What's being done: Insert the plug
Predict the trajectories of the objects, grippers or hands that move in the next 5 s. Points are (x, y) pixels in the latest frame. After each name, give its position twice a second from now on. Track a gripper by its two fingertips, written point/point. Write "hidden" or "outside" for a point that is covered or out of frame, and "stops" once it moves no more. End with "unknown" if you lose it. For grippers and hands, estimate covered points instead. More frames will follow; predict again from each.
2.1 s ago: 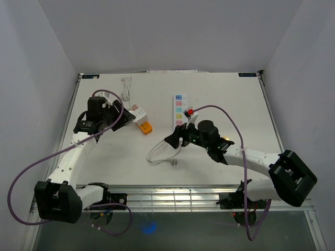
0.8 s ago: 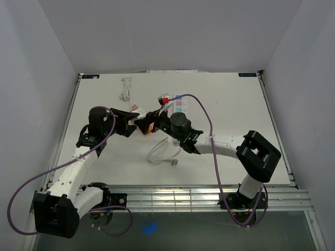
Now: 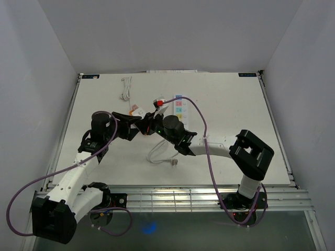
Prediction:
white power strip with coloured sockets: (181, 119) (181, 119) (181, 119) (181, 119) (181, 119) (181, 119) (181, 119) (176, 125) (165, 134) (160, 134) (160, 134)
white plug adapter: (136, 125) (159, 123) (194, 112) (205, 110) (205, 112) (207, 112) (206, 111) (198, 106) (184, 100) (180, 108) (179, 101)
robot's left gripper: (140, 128)/(141, 118) (139, 135)/(143, 121) (140, 129)/(149, 121) (158, 140)/(170, 140) (172, 139)/(182, 143) (174, 145)/(183, 148) (176, 150)/(181, 152) (175, 155)/(175, 155) (155, 170)/(155, 170) (147, 166)/(156, 167) (147, 149)/(164, 150)
robot's right gripper: (135, 122)/(140, 119) (155, 125)/(161, 124) (192, 113)/(198, 113) (203, 112)/(209, 113) (202, 115)/(208, 115) (204, 114)/(210, 114) (204, 114)/(210, 114) (199, 111)/(205, 111) (183, 100)/(188, 98) (174, 108)/(179, 105) (175, 99)/(180, 96)

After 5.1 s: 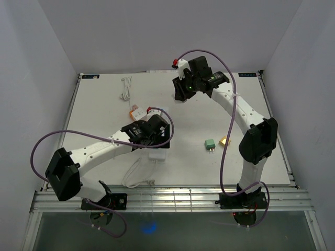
white power strip with coloured sockets: (160, 134) (160, 134) (161, 134) (168, 138) (174, 144) (178, 145) (180, 147) stops
white plug adapter: (179, 99) (185, 100) (187, 100) (189, 102) (193, 111) (196, 123) (198, 133) (200, 137) stops
robot's left gripper: (149, 143)/(166, 144) (148, 144)/(164, 146) (153, 142)/(169, 144) (157, 142)/(171, 146) (162, 150)/(171, 163) (161, 144)/(167, 158) (166, 145)/(171, 159) stops
robot's right gripper: (175, 98)/(180, 95) (183, 98)/(188, 95) (183, 99)/(188, 97) (183, 99)/(188, 97) (188, 108)/(193, 105) (190, 125)/(195, 122) (191, 133)/(196, 129) (195, 139)/(200, 136) stops

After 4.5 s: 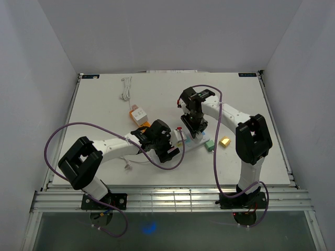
robot's left gripper: (166, 145)/(171, 159) (166, 145)/(171, 159) (165, 146)/(171, 159) (165, 146)/(171, 160) (165, 144)/(171, 158) (165, 140)/(172, 155) (165, 138)/(172, 153) (165, 137)/(172, 152) (163, 133)/(172, 147) (158, 125)/(170, 137) (158, 122)/(171, 133)
robot's right gripper: (193, 137)/(199, 134) (194, 138)/(199, 135) (193, 139)/(198, 136) (192, 139)/(197, 136) (193, 139)/(198, 137) (192, 140)/(198, 137) (191, 139)/(199, 135) (186, 126)/(201, 119) (201, 134)/(217, 129) (205, 143)/(219, 140) (205, 145)/(214, 143)

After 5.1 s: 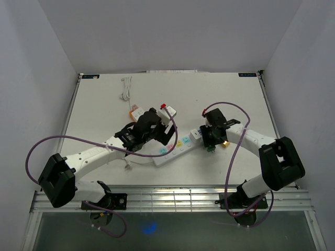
green plug adapter: (210, 147) (205, 140) (199, 133) (196, 134) (194, 135) (192, 136) (191, 136) (186, 135) (178, 135) (181, 136) (184, 139)
robot's left gripper: (158, 122)/(171, 133) (160, 123)/(173, 135) (180, 113)/(194, 121) (183, 129)/(197, 132) (187, 131)/(198, 133) (188, 134)/(197, 135) (191, 134)/(194, 135) (184, 134)/(189, 135) (176, 136)/(180, 138) (180, 132)/(184, 136) (183, 136)/(187, 139)
robot's right gripper: (205, 145)/(213, 143) (206, 144)/(213, 142) (200, 132)/(206, 129) (191, 135)/(198, 129) (192, 134)/(198, 128) (190, 135)/(196, 129) (188, 135)/(194, 129) (186, 138)/(198, 125) (197, 129)/(213, 122) (203, 126)/(219, 123) (212, 126)/(227, 126)

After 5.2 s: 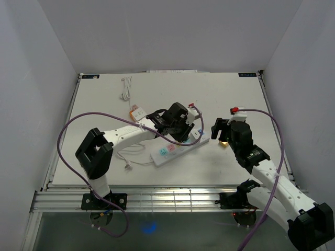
green plug adapter: (183, 139) (184, 139) (185, 139) (186, 139) (187, 140) (189, 139) (191, 138) hidden hidden (191, 138) (191, 138)
robot's left gripper: (183, 136)/(187, 139) (183, 138)/(186, 141) (184, 135)/(188, 139) (184, 137)/(187, 140) (185, 137)/(188, 141) (187, 136)/(190, 140) (189, 136)/(192, 140) (189, 137)/(192, 141) (181, 136)/(192, 148) (181, 125)/(194, 137) (175, 125)/(189, 136)
robot's right gripper: (212, 127)/(227, 128) (211, 128)/(225, 128) (212, 127)/(226, 127) (212, 127)/(226, 127) (213, 126)/(227, 127) (212, 127)/(226, 127) (213, 127)/(226, 127) (215, 128)/(228, 130) (218, 131)/(234, 137) (221, 136)/(236, 146) (220, 136)/(233, 147)

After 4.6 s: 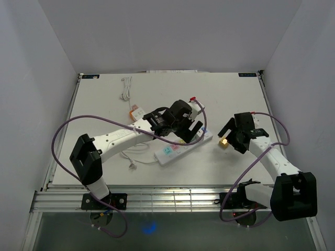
yellow plug adapter: (224, 143) (224, 143) (224, 142) (223, 135) (209, 121) (204, 115) (203, 114) (201, 114) (194, 114) (182, 120) (176, 128)
robot's left gripper: (179, 124)/(193, 136) (174, 123)/(189, 134) (174, 124)/(189, 134) (178, 130)/(193, 137) (190, 123)/(204, 129) (193, 113)/(206, 118) (196, 114)/(206, 118) (198, 114)/(205, 117) (197, 114)/(202, 116) (174, 116)/(179, 118) (175, 139)/(179, 142)
robot's right gripper: (221, 136)/(235, 148) (220, 135)/(233, 146) (222, 137)/(230, 144) (222, 129)/(228, 135) (209, 114)/(213, 120) (204, 109)/(207, 116) (203, 109)/(206, 115) (202, 109)/(204, 116) (201, 105)/(206, 119) (212, 107)/(221, 119) (211, 112)/(224, 120)

